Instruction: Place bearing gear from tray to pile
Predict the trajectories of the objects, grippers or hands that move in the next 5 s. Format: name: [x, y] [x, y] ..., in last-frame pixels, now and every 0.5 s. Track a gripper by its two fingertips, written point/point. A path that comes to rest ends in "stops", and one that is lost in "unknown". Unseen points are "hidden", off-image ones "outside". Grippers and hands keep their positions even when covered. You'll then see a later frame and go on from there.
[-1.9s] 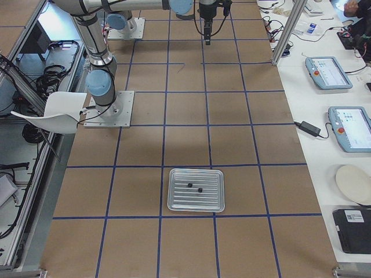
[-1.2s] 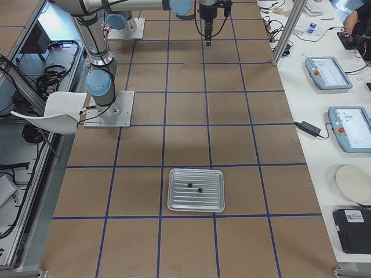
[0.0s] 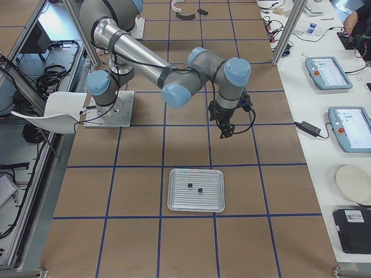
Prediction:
robot's right gripper: [213, 120]/[222, 136] [210, 161]/[220, 177] [204, 178]/[212, 194] [201, 180]/[207, 195] [199, 181]/[205, 195] [196, 184]/[201, 197] [197, 189]/[200, 194] [198, 188]/[200, 192] [199, 152]/[201, 156] [188, 100]/[188, 104] [190, 73]/[189, 76]

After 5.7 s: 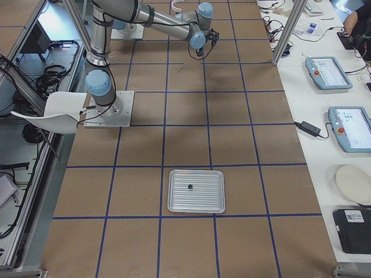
robot's left gripper: outside outside outside [202, 9]/[202, 16] [203, 36]/[204, 44] [200, 54]/[201, 63] [201, 58]/[201, 67] [199, 56]/[199, 65] [199, 56]/[199, 64] [201, 58]/[201, 65] [201, 60]/[201, 63]
robot's right gripper: [200, 53]/[199, 56] [200, 51]/[198, 57] [208, 58]/[207, 69] [207, 85]/[211, 98] [192, 125]/[196, 142] [185, 165]/[192, 182] [185, 177]/[191, 193] [187, 180]/[192, 194] [188, 181]/[192, 194] [189, 185]/[192, 193] [191, 185]/[193, 190]

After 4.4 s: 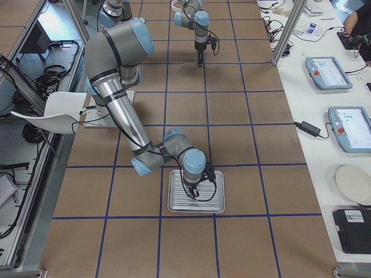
small black bearing gear: hidden [200, 63] [200, 54] [201, 37] [203, 20] hidden hidden hidden hidden hidden hidden
small black bearing gear: hidden hidden hidden hidden [183, 78] [193, 60] [195, 59] [198, 59] stops
robot's left gripper: [201, 58]/[201, 65] [201, 61]/[201, 63] [202, 53]/[202, 55] [203, 32]/[203, 34] [204, 16]/[204, 18] [205, 13]/[204, 15] [206, 11]/[204, 16] [206, 7]/[204, 14] [207, 11]/[205, 18] [204, 27]/[205, 35] [199, 44]/[201, 52]
robot's right gripper: [189, 185]/[192, 193] [190, 186]/[192, 191] [196, 157]/[198, 161] [189, 106]/[189, 110] [183, 74]/[183, 77] [193, 57]/[192, 60] [201, 50]/[200, 52] [202, 50]/[202, 53] [214, 40]/[213, 50] [200, 42]/[201, 53] [197, 45]/[198, 57]

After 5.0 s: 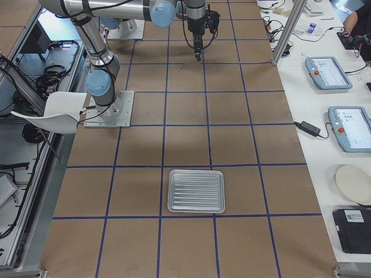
robot's left gripper: [199, 43]/[201, 52] [200, 51]/[202, 59] [200, 55]/[201, 61] [201, 56]/[202, 58] [204, 43]/[205, 46] [207, 19]/[207, 21] [204, 9]/[204, 10] [208, 9]/[208, 11] [210, 10]/[210, 12] [214, 5]/[211, 11] [213, 7]/[212, 14]
robot's right gripper: [197, 46]/[198, 57] [204, 41]/[204, 53] stops

